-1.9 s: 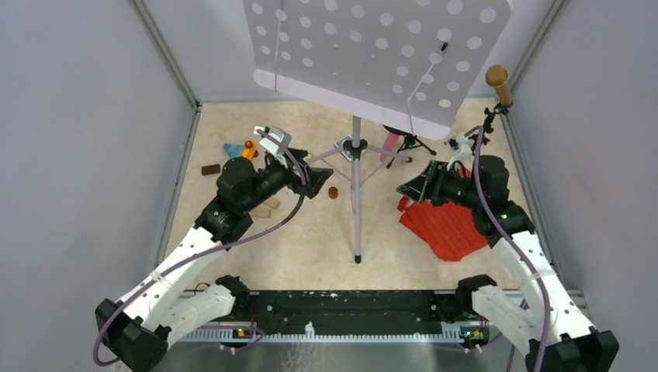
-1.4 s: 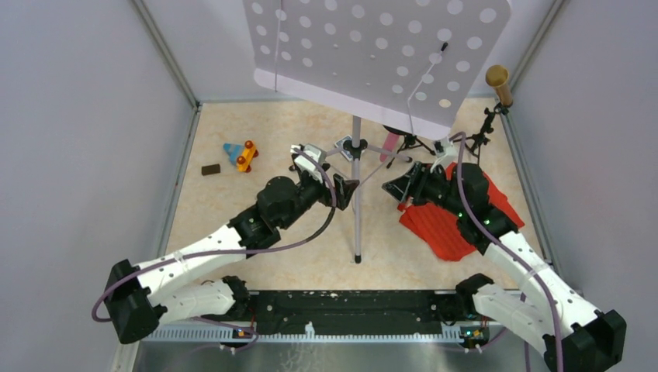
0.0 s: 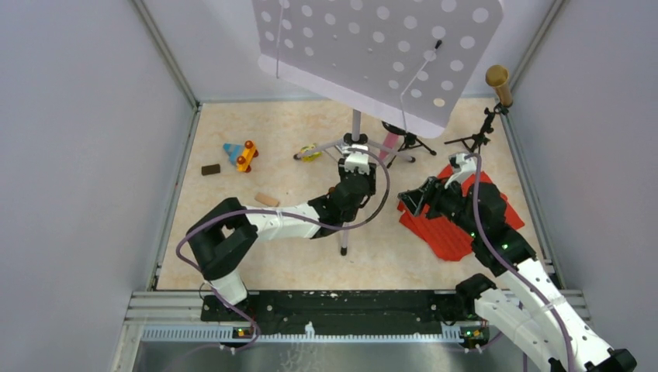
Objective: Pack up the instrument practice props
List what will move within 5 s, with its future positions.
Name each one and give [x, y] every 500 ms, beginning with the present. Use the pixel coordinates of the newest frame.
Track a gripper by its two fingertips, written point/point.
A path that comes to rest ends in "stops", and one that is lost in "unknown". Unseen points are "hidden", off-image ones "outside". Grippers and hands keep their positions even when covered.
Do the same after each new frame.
white perforated music stand: [370, 87] [353, 89] [337, 92] [334, 92] [331, 93] [314, 97] [300, 96] [295, 90] stops
light wooden block: [267, 200] [267, 200] [267, 200] [267, 200] [267, 200] hidden hidden [276, 185] [276, 185] hidden hidden
light wooden block: [258, 212] hidden hidden hidden hidden hidden hidden [243, 202] [243, 202] hidden hidden
yellow owl figure: [307, 153] [322, 143] [322, 143] [322, 143] [323, 143] [333, 144] [340, 145] stops
blue deck of cards: [347, 148] hidden [347, 152] [347, 152] [349, 152] [356, 153] [361, 153] stops
robot's left gripper: [356, 167]/[372, 169] [341, 167]/[356, 171] [323, 176]/[331, 180] [307, 176]/[333, 189] [305, 184]/[330, 195] [296, 175]/[318, 184] [290, 163]/[311, 170] [292, 151]/[315, 159] [284, 148]/[309, 157] [270, 173]/[297, 176] [273, 171]/[300, 172]
robot's right gripper: [400, 194]/[415, 191] [403, 196]/[418, 193] [385, 196]/[399, 190] [365, 173]/[378, 159] [349, 167]/[355, 150] [340, 178]/[346, 162] [334, 190]/[339, 175] [310, 236]/[312, 219] [333, 199]/[340, 180] [334, 181]/[342, 168] [332, 174]/[335, 172]

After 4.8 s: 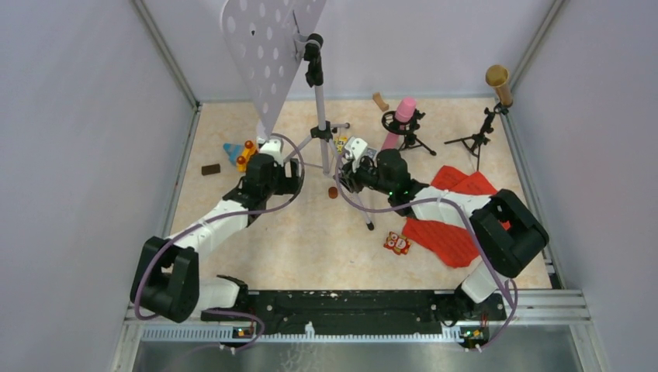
white perforated music stand: [296, 90] [287, 90] [282, 88] stops
robot's left gripper: [272, 178]/[299, 179] [270, 168]/[297, 169] [283, 153]/[305, 160] [282, 146]/[307, 155] [279, 147]/[306, 156] [269, 170]/[296, 177] [279, 159]/[304, 173] [295, 123]/[319, 140] [315, 123]/[327, 135] [324, 131]/[328, 135] [324, 131]/[327, 135]
robot's right gripper: [333, 176]/[338, 170] [327, 182]/[330, 180] [320, 185]/[323, 185] [308, 185]/[312, 184] [295, 218]/[315, 207] [334, 191]/[351, 184] [330, 180]/[343, 176] [331, 178]/[342, 167] [336, 176]/[346, 165] [327, 169]/[335, 160] [323, 153]/[326, 150]

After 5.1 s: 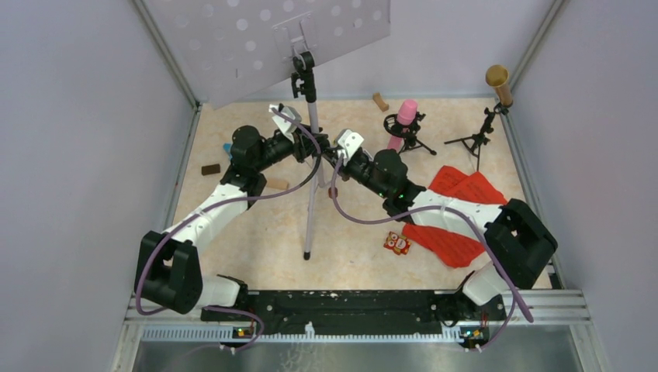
robot's right gripper: [323, 151]/[325, 150] [321, 153]/[322, 151] [321, 153]/[321, 152] [320, 164]/[326, 151] [345, 155]/[360, 150] [332, 150]/[338, 158] [327, 151]/[329, 155] [326, 150]/[327, 151] [323, 150]/[323, 149] [323, 150]/[323, 149] [320, 159]/[321, 148]

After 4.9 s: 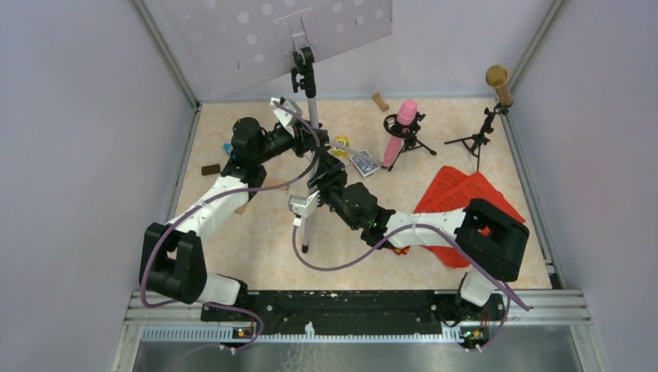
robot's right gripper: [320, 161]/[320, 150] [350, 141]/[370, 132] [329, 144]/[335, 155] [331, 143]/[332, 151] [325, 145]/[325, 149] [321, 145]/[321, 146] [319, 150]/[319, 149] [307, 172]/[307, 159] [337, 152]/[355, 141] [331, 152]/[337, 158] [330, 142]/[331, 149]

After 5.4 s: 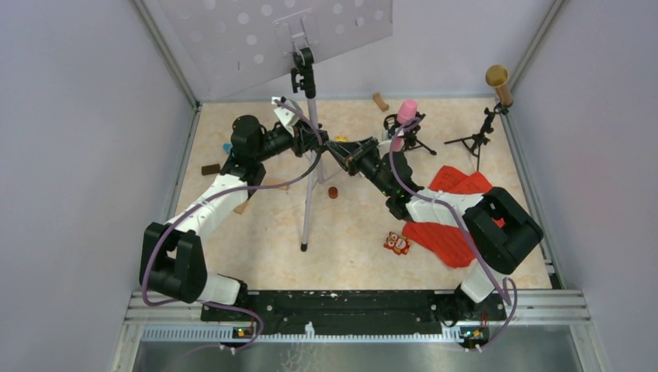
white perforated music stand: [282, 80] [279, 79] [286, 82] [286, 83] [286, 82] [286, 82] [286, 82] [289, 82] [311, 79] [311, 84] [308, 87]
small reddish-brown cylinder: [333, 192] [333, 192] hidden [333, 192] [333, 192] [333, 192] [333, 192] [333, 192] [333, 193] [335, 202] [341, 208]
robot's left gripper: [324, 128]/[327, 132] [321, 126]/[324, 130] [327, 133]/[330, 137] [325, 126]/[332, 138] [312, 112]/[332, 133] [292, 149]/[313, 171] [301, 169]/[318, 183] [317, 179]/[318, 180] [318, 176]/[319, 176] [319, 179]/[319, 180] [318, 187]/[319, 187]
robot's right gripper: [326, 144]/[326, 145] [318, 143]/[319, 143] [320, 157]/[320, 156] [311, 190]/[321, 167] [352, 197]/[372, 182] [346, 176]/[361, 162] [335, 157]/[346, 141] [335, 147]/[337, 145] [336, 154]/[338, 152] [332, 161]/[334, 159] [332, 171]/[344, 159]

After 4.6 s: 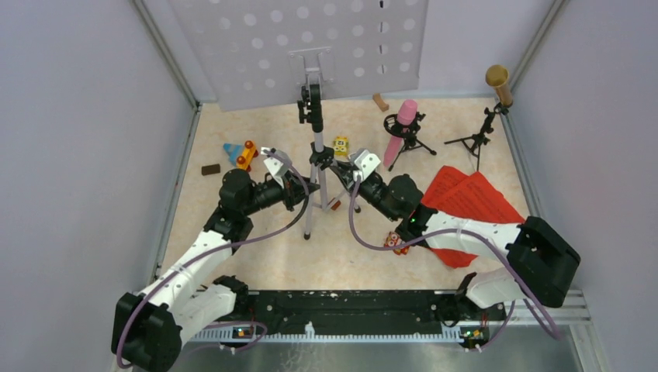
white perforated music stand: [311, 85] [307, 88] [306, 88] [306, 88] [309, 88] [322, 85] [311, 90] [308, 99] [274, 107] [299, 145] [300, 140]
blue and orange wheeled toy: [242, 156] [242, 156] [242, 156] [242, 156] [242, 156] [242, 156] [242, 156] [242, 156] [242, 156] [233, 151] [233, 146]
small reddish-brown cylinder: [335, 203] [342, 210] [351, 216] [361, 225] [370, 233] hidden [380, 240] stops
robot's left gripper: [318, 183]/[318, 184] [318, 186]/[319, 187] [313, 184]/[321, 195] [312, 191]/[320, 200] [310, 191]/[322, 205] [310, 184]/[329, 203] [317, 189]/[337, 209] [323, 213]/[333, 222] [306, 218]/[318, 222] [300, 227]/[312, 229] [298, 221]/[302, 221]
robot's right gripper: [331, 164]/[333, 162] [332, 172]/[348, 155] [320, 178]/[342, 156] [308, 183]/[331, 164] [303, 169]/[320, 156] [305, 171]/[318, 161] [300, 182]/[311, 172] [299, 193]/[310, 185] [279, 192]/[290, 185] [287, 194]/[298, 193] [289, 183]/[301, 182]

